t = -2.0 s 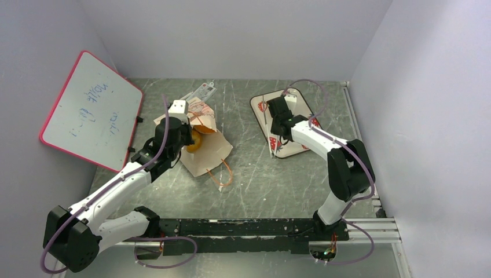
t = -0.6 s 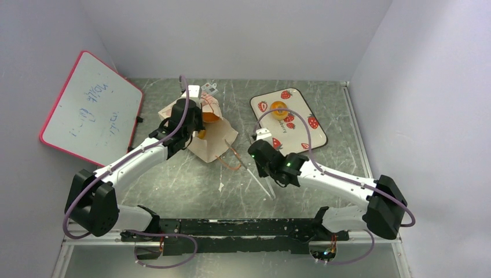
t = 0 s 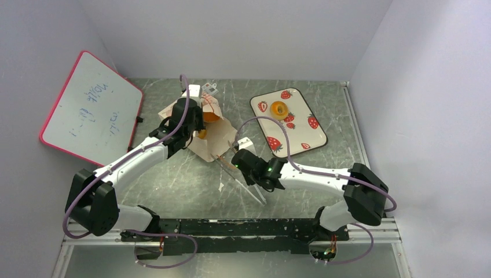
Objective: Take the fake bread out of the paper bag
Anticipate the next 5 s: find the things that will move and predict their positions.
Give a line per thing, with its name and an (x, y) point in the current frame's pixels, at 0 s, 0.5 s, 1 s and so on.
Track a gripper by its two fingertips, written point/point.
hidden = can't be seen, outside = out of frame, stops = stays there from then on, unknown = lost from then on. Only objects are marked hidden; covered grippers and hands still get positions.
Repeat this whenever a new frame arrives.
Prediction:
metal tongs: (242, 175) (234, 167) (229, 169) (229, 169) (229, 169) (229, 168) (229, 167) (227, 165) (223, 161) stops
round orange bread: (209, 116) (208, 120) (208, 122) (208, 123) (208, 123) (209, 122) (209, 123) stops
robot's left gripper: (202, 116)/(202, 116) (199, 120)/(199, 120) (201, 123)/(201, 123) (201, 123)/(202, 124) (201, 124)/(202, 124) (203, 122)/(203, 122) (203, 123)/(203, 123) (201, 125)/(202, 125) stops
robot's right gripper: (249, 174)/(249, 174) (241, 167)/(241, 167) (231, 169)/(237, 165) (229, 159)/(238, 154) (229, 173)/(245, 163) (227, 175)/(240, 166) (229, 175)/(238, 169) (226, 173)/(233, 167) (220, 170)/(228, 164) (223, 172)/(232, 167) (221, 166)/(231, 161)

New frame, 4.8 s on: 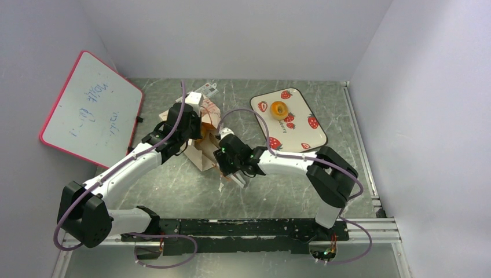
metal tongs: (223, 160) (221, 161) (223, 161) (232, 156) (251, 159) (273, 135) (286, 122) (294, 119) (296, 121) (295, 125) (294, 130)
oblong bread roll: (199, 135) (199, 139) (203, 140) (212, 131) (233, 131) (270, 107) (288, 98) (298, 99) hidden hidden hidden
robot's right gripper: (221, 169)/(231, 163) (216, 164)/(226, 158) (223, 163)/(226, 161) (233, 159)/(237, 157) (251, 161)/(256, 159) (272, 139)/(277, 140) (283, 120)/(287, 122) (294, 119)/(298, 120) (296, 124)/(302, 126) (293, 129)/(300, 130) (293, 137)/(301, 138)

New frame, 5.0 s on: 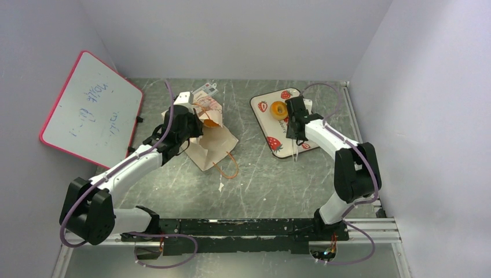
metal tongs: (294, 131) (292, 131) (291, 130) (291, 130) (291, 130) (291, 136) (287, 144) (280, 151) (275, 158) (272, 159) (258, 151)
robot's right gripper: (293, 136)/(301, 138) (293, 139)/(301, 141) (288, 131)/(297, 132) (290, 138)/(299, 139) (291, 141)/(300, 143) (289, 140)/(297, 142) (284, 150)/(293, 151) (277, 156)/(286, 158) (272, 156)/(280, 157) (274, 158)/(281, 159) (260, 149)/(267, 149)

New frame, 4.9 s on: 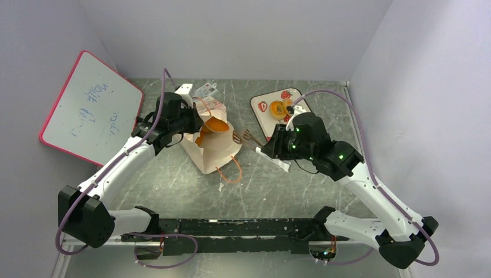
metal tongs: (261, 150) (244, 156) (238, 157) (243, 160) (233, 187) (227, 202) (224, 203) (223, 203) (226, 202) (228, 202) (238, 196)
robot's left gripper: (203, 122)/(204, 122) (203, 124)/(204, 124) (200, 123)/(201, 123) (207, 128)/(207, 128) (208, 130)/(209, 130) (204, 130)/(205, 130) (199, 132)/(199, 132) stops
robot's right gripper: (263, 149)/(270, 149) (246, 156)/(252, 156) (239, 155)/(245, 155) (250, 149)/(256, 149) (253, 159)/(260, 158) (244, 179)/(255, 177) (217, 186)/(228, 183) (213, 190)/(224, 187) (214, 193)/(223, 191) (222, 191)/(227, 190) (234, 188)/(235, 187)

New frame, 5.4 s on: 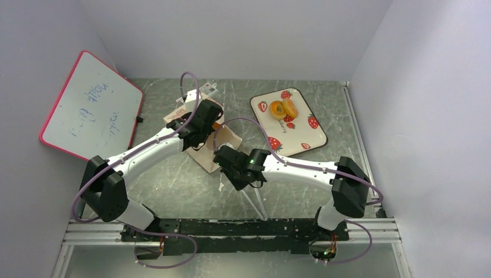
metal tongs: (248, 190) (247, 189) (245, 186) (242, 180) (238, 175) (238, 173) (239, 172) (239, 172) (239, 174) (239, 176) (240, 172)
robot's right gripper: (237, 185)/(238, 184) (235, 187)/(236, 185) (237, 182)/(238, 181) (230, 179)/(231, 177) (224, 174)/(230, 167) (231, 167)/(242, 158) (232, 175)/(249, 164) (233, 181)/(249, 171) (234, 183)/(247, 175) (235, 181)/(238, 179) (237, 178)/(241, 177)

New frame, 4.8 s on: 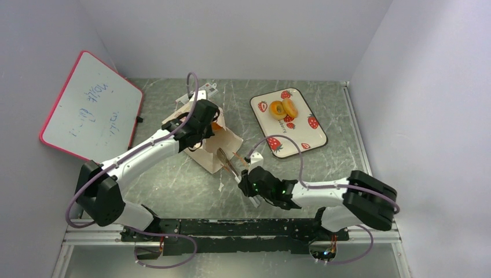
metal tongs: (239, 177) (240, 165) (230, 161) (232, 156) (232, 152) (233, 153) (232, 152) (230, 150) (230, 149) (230, 148) (235, 152)
robot's right gripper: (240, 184)/(243, 183) (241, 169)/(245, 169) (231, 164)/(235, 167) (233, 160)/(235, 165) (234, 154)/(235, 159) (235, 154)/(236, 160) (235, 155)/(236, 162) (232, 152)/(233, 159) (228, 147)/(229, 154) (229, 150)/(230, 152) (238, 154)/(239, 157)

